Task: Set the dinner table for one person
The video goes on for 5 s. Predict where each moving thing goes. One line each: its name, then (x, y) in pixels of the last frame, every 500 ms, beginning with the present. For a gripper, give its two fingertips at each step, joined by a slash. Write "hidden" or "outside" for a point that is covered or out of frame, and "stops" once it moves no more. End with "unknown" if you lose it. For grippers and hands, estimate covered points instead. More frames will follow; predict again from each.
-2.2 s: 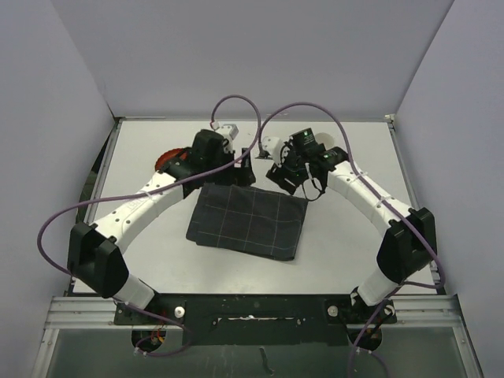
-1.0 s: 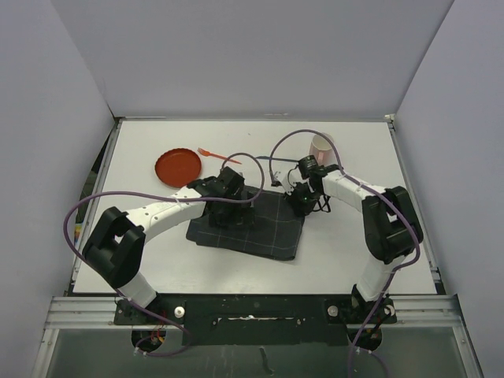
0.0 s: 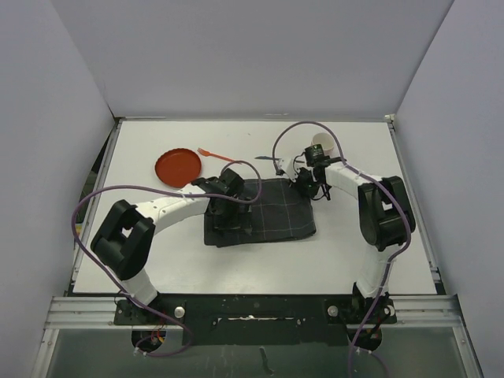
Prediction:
robot's left gripper: (225, 235)/(250, 233) (220, 193)/(246, 191) (215, 203)/(239, 197) (227, 204)/(249, 198) (226, 201)/(248, 196) (212, 198)/(236, 195) (206, 211)/(230, 206) (209, 212)/(233, 207) (209, 219)/(233, 214) stops
robot's right gripper: (301, 196)/(301, 196) (296, 194)/(296, 194) (309, 226)/(309, 226) (311, 233)/(311, 233) (295, 184)/(308, 161) (302, 196)/(302, 196) (307, 184)/(307, 184) (313, 190)/(313, 190) (315, 193)/(315, 193) (312, 188)/(312, 188) (306, 189)/(306, 189)

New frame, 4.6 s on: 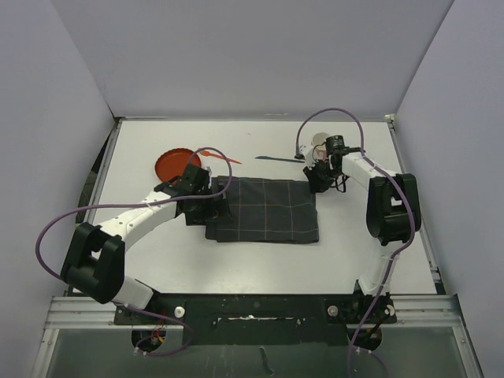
robot's left gripper: (208, 223)/(232, 217) (209, 221)/(233, 215) (212, 224)/(232, 220) (225, 221)/(229, 220) (215, 217)/(231, 214) (218, 225)/(218, 225) (216, 226)/(222, 225) (220, 228)/(225, 227) (217, 229)/(225, 227) (219, 229)/(226, 228) (221, 230)/(225, 229)

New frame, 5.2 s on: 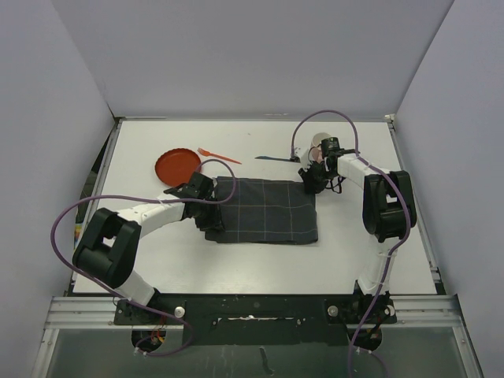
robot's left gripper: (220, 230)/(224, 229) (218, 231)/(223, 230) (206, 233)/(226, 229) (208, 223)/(220, 221) (212, 231)/(221, 229) (213, 231)/(222, 228) (218, 230)/(222, 229) (221, 231)/(222, 231) (220, 231)/(220, 231) (207, 224)/(231, 220) (210, 227)/(234, 223)

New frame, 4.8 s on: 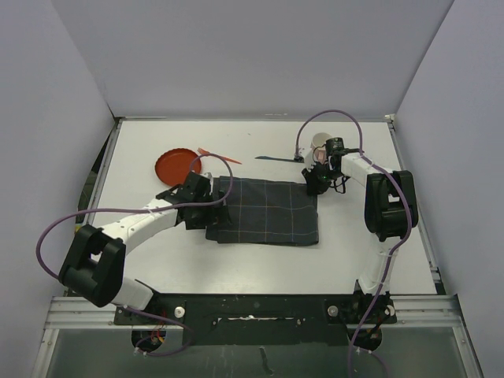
robot's left gripper: (207, 227)/(231, 222) (219, 226)/(241, 224) (221, 226)/(234, 225) (223, 227)/(228, 227) (226, 228)/(226, 228) (224, 228)/(224, 228) (219, 227)/(219, 227) (200, 238)/(225, 235) (207, 184)/(234, 181) (218, 194)/(242, 197) (237, 194)/(237, 194)
robot's right gripper: (308, 196)/(308, 196) (308, 196)/(308, 196) (308, 196)/(308, 196) (308, 196)/(308, 196) (308, 196)/(308, 196) (308, 196)/(308, 196) (307, 197)/(307, 197) (307, 196)/(307, 196) (288, 192)/(291, 185) (298, 206)/(301, 202) (304, 227)/(304, 227)

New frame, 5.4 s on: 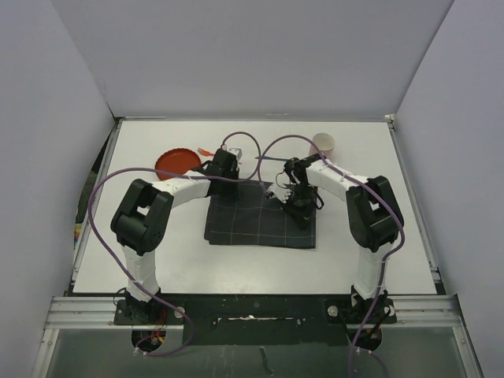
dark checked placemat: (261, 213) (266, 216) (272, 220) (272, 220) (271, 220) (269, 220) (266, 213) (257, 206) (255, 205) (258, 207) (261, 208)
robot's left gripper: (238, 194)/(238, 194) (229, 186)/(229, 186) (232, 186)/(232, 186) (230, 176)/(230, 176) (243, 188)/(243, 188) (244, 186)/(244, 186) (241, 179)/(241, 179) (227, 174)/(227, 174) (234, 176)/(234, 176) stops
robot's right gripper: (301, 231)/(301, 231) (302, 235)/(302, 235) (310, 243)/(310, 243) (309, 242)/(309, 242) (308, 242)/(308, 242) (307, 241)/(307, 241) (306, 238)/(306, 238) (306, 238)/(306, 238) (288, 208)/(288, 208) (289, 234)/(289, 234) (303, 246)/(303, 246)

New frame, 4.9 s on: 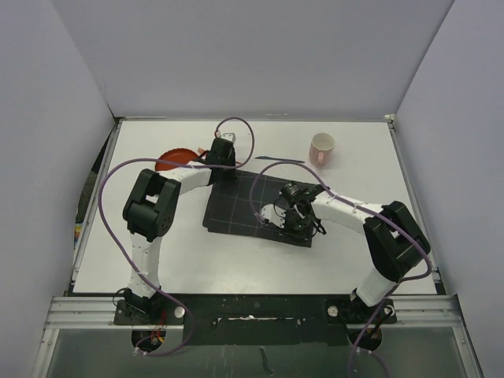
dark checked placemat: (261, 208) (261, 211) (262, 219) (260, 220) (260, 220) (260, 220) (260, 220) (257, 213) (262, 204) stops
robot's left gripper: (235, 176)/(235, 176) (235, 177)/(235, 177) (228, 196)/(228, 196) (217, 192)/(241, 193) (223, 150)/(251, 154) (155, 192)/(187, 188) (155, 206)/(187, 201) (163, 208)/(194, 204) (171, 205)/(201, 201) (175, 202)/(205, 198) (177, 197)/(206, 194)
robot's right gripper: (298, 243)/(298, 243) (314, 237)/(314, 237) (320, 210)/(320, 210) (318, 214)/(318, 214) (303, 208)/(303, 208) (255, 195)/(255, 195) (249, 200)/(249, 200) (244, 194)/(244, 194) (255, 186)/(255, 186) (256, 186)/(256, 186) (259, 177)/(259, 177)

